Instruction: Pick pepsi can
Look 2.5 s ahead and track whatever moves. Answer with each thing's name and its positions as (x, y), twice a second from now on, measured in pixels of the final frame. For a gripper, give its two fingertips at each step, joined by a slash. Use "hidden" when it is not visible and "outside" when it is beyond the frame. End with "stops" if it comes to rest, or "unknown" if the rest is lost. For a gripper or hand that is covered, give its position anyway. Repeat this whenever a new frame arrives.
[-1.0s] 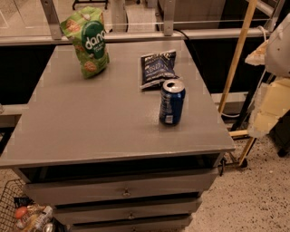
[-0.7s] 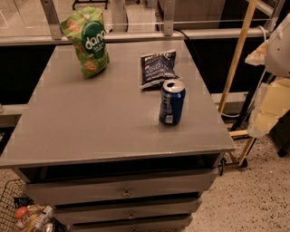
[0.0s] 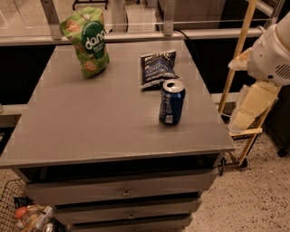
blue pepsi can: (172, 102) (172, 102) (172, 102) (171, 102) (167, 101) (163, 100)
robot gripper: (233, 130)/(229, 66) (216, 129)/(213, 70) (199, 128)/(197, 74) (184, 125)/(183, 77) (174, 118)/(174, 80) (163, 110)/(164, 82)

